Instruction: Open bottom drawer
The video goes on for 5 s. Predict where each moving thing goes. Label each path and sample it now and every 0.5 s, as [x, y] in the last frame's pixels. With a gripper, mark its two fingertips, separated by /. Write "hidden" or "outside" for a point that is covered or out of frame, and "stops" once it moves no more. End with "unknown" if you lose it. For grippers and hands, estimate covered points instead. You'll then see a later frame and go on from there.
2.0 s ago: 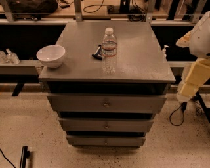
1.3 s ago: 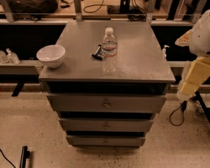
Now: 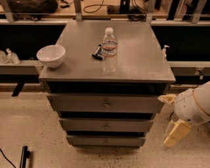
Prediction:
robot gripper with yellow fingers: [158, 98]/[165, 148] [147, 118]/[153, 163] [141, 125]/[148, 167] [138, 128]/[146, 167] [138, 132]/[143, 167] [142, 138]/[145, 167] [142, 142]/[145, 167] [139, 143]/[143, 167] [136, 142]/[139, 167] [131, 142]/[136, 167] [127, 141]/[132, 167]

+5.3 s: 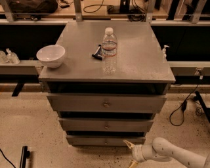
robot gripper with yellow fingers: [124, 140]/[129, 167] [123, 139]/[128, 167] [125, 135]/[127, 163] [127, 133]/[127, 159] [127, 133]/[126, 155] [126, 134]/[125, 153] [126, 135]/[124, 152] [126, 137]/[125, 152] [126, 138]/[125, 151] [126, 138]/[126, 158] [127, 135]/[128, 162]

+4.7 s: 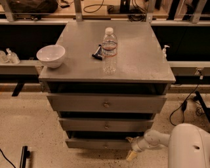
grey bottom drawer with small knob: [106, 141] [106, 141] [106, 141] [106, 141] [106, 143] [106, 144] [106, 144] stops
robot gripper with yellow fingers: [126, 138]/[127, 160] [128, 135]/[128, 162] [126, 136]/[127, 160] [125, 138]/[125, 160] [125, 138]/[127, 163] [125, 138]/[128, 165] [125, 137]/[128, 166] [124, 144]/[128, 167] [124, 147]/[127, 166] [124, 148]/[125, 163] [123, 150]/[124, 160]

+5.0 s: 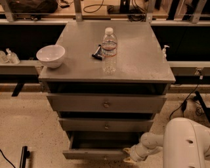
robot gripper with yellow fingers: [123, 150]/[124, 160] [123, 151]/[124, 164] [123, 150]/[127, 167] [123, 149]/[130, 167] [123, 147]/[130, 167] [124, 144]/[131, 167] [123, 146]/[128, 167] [122, 150]/[124, 167] [122, 152]/[124, 167] [122, 153]/[126, 167] [121, 151]/[128, 167]

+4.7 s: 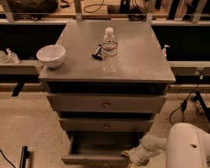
robot gripper with yellow fingers: [121, 153]/[127, 167] [121, 150]/[129, 167] [122, 153]/[128, 167] [120, 155]/[126, 167] [118, 157]/[122, 167] [118, 159]/[120, 167] [118, 163]/[121, 167] [117, 166]/[123, 167] [117, 159]/[127, 167] [118, 153]/[128, 167] [120, 154]/[125, 165]

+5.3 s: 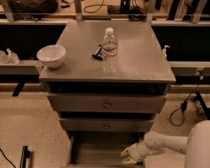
robot gripper with yellow fingers: [121, 156]/[122, 162] [119, 158]/[120, 160] [117, 157]/[117, 159] [116, 157]/[116, 159] [114, 158]/[115, 159] [114, 159]/[115, 160] [114, 158]/[115, 160] [113, 161]/[114, 163] [111, 163]/[112, 165] stops

